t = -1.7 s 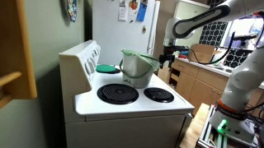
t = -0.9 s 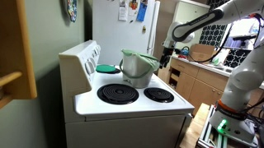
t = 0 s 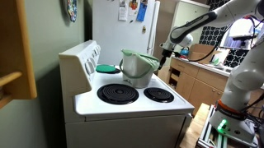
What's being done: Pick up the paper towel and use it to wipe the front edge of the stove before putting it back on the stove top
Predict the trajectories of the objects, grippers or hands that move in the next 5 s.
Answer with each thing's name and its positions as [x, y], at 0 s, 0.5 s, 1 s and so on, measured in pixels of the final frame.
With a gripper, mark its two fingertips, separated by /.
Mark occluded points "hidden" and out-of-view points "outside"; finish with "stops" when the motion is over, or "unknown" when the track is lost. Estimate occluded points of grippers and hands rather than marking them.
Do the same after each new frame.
white paper towel: [150, 81] [150, 81] [150, 81] [150, 81] [150, 80] [152, 79] [156, 78] [160, 79] [164, 80] [167, 84] [171, 86]
gripper: [160, 68]/[159, 70] [152, 69]/[154, 71] [151, 72]/[155, 76] [148, 75]/[152, 79] [147, 78]/[150, 81] [151, 79]/[151, 79] [156, 76]/[156, 76] [163, 75]/[163, 75] [164, 79]/[164, 79] [165, 84]/[165, 85] [169, 88]/[169, 88]

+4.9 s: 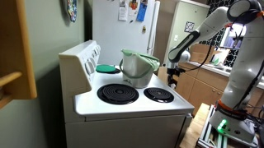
white paper towel: [171, 86] [170, 85] [169, 85] [167, 83] [162, 81] [159, 79] [162, 81] [167, 84] [172, 87] [171, 87] [166, 83]
gripper: [169, 87]/[169, 88] [171, 89]/[171, 89] [172, 88]/[172, 89] [164, 85]/[164, 85] [159, 83]/[159, 83] [157, 81]/[157, 81] [157, 81]/[157, 81] [165, 85]/[165, 85] [172, 89]/[172, 89] [169, 88]/[169, 88] [165, 84]/[165, 84]

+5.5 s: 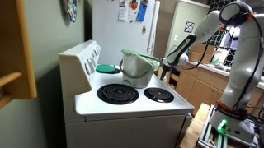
white paper towel: [162, 80] [164, 82] [166, 83] [169, 85] [172, 87] [168, 80] [159, 74] [157, 77] [156, 80] stops
gripper: [161, 80]/[161, 80] [160, 81]/[160, 82] [163, 83]/[163, 84] [168, 87]/[168, 87] [171, 90]/[171, 90] [168, 80]/[168, 81] [160, 72]/[160, 72] [157, 74]/[158, 75] [156, 71]/[159, 73] [159, 65]/[162, 67] [167, 60]/[168, 62]

